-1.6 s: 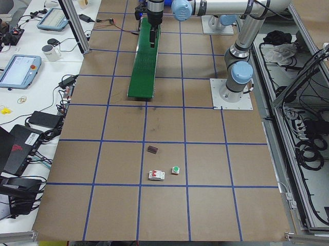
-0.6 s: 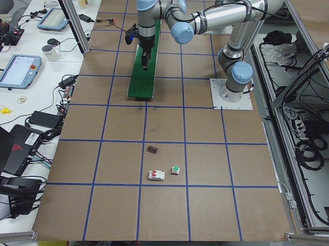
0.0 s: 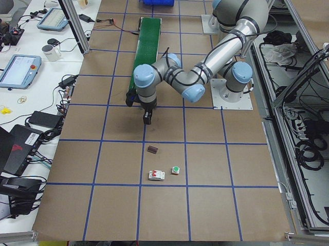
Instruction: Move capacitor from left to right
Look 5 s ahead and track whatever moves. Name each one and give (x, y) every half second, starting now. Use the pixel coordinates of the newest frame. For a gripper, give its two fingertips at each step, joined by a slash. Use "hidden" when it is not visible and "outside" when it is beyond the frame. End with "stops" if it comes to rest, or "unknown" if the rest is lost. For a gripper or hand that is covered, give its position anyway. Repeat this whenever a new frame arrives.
dark brown cylindrical capacitor: (153, 150) (153, 150) (153, 150) (152, 150) (152, 150) (151, 147) (148, 139) (142, 120) (133, 89) (132, 82) (131, 81)
robot's left gripper: (150, 125)/(153, 110) (151, 147)/(155, 132) (152, 154)/(156, 140) (152, 154)/(157, 141) (152, 154)/(157, 142) (152, 154)/(155, 147) (151, 150)/(153, 145) (141, 123)/(143, 118) (133, 91)/(135, 87) (132, 82)/(134, 78) (133, 82)/(134, 78)

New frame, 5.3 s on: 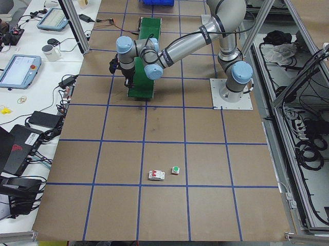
dark brown cylindrical capacitor: (130, 85) (132, 85) (135, 84) (137, 81) (139, 78) (140, 72) (141, 67) (142, 61) (143, 56) (144, 50) (145, 46)
robot's left gripper: (131, 87)/(132, 83) (134, 89)/(135, 85) (138, 89)/(139, 85) (139, 87)/(139, 80) (139, 73)/(140, 61) (145, 61)/(146, 50) (146, 61)/(147, 50) stops
robot's right gripper: outside outside outside (155, 8)/(157, 1) (147, 14)/(149, 7) (143, 20)/(145, 14) (144, 25)/(146, 19) (144, 25)/(146, 19) stops

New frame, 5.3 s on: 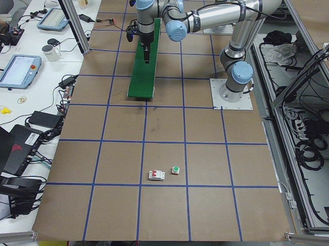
robot's right gripper: (144, 27)/(146, 22) (144, 27)/(146, 22) (144, 28)/(147, 23) (145, 29)/(147, 24) (145, 29)/(147, 24) (146, 30)/(148, 24) (148, 28)/(149, 24) (148, 22)/(148, 20) (144, 5)/(145, 2) outside outside

